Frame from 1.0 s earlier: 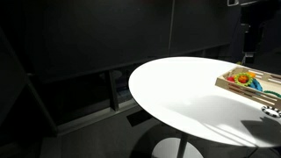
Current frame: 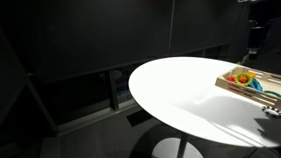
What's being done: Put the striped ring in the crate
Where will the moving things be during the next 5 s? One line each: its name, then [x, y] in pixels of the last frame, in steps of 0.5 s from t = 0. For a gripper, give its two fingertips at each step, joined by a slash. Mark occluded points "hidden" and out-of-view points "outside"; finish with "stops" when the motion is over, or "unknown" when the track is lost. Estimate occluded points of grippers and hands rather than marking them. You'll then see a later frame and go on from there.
gripper: [261, 51]/[253, 60] [262, 63]/[253, 71] [264, 78]/[254, 86] [265, 80]/[255, 87] [267, 83]/[257, 91] [273, 92]/[262, 99] [276, 100]/[265, 108] [267, 101]/[257, 109] [263, 105]/[254, 113] [264, 107]/[254, 115] [271, 111]/[261, 119]

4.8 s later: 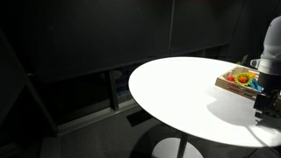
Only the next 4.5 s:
black and white striped ring: [272, 111] [272, 112] [271, 112] [269, 108] [266, 102] [262, 95] [259, 91] [256, 87] [254, 86] [253, 88]
gripper: [268, 109]/[259, 118] [271, 111]/[262, 120] [272, 114]/[263, 123] [267, 115]/[262, 119] [265, 115]/[263, 116] [259, 102]/[257, 103] [254, 85]/[252, 85] [260, 77]/[258, 78] [268, 75]/[257, 76] [273, 76]/[258, 79]

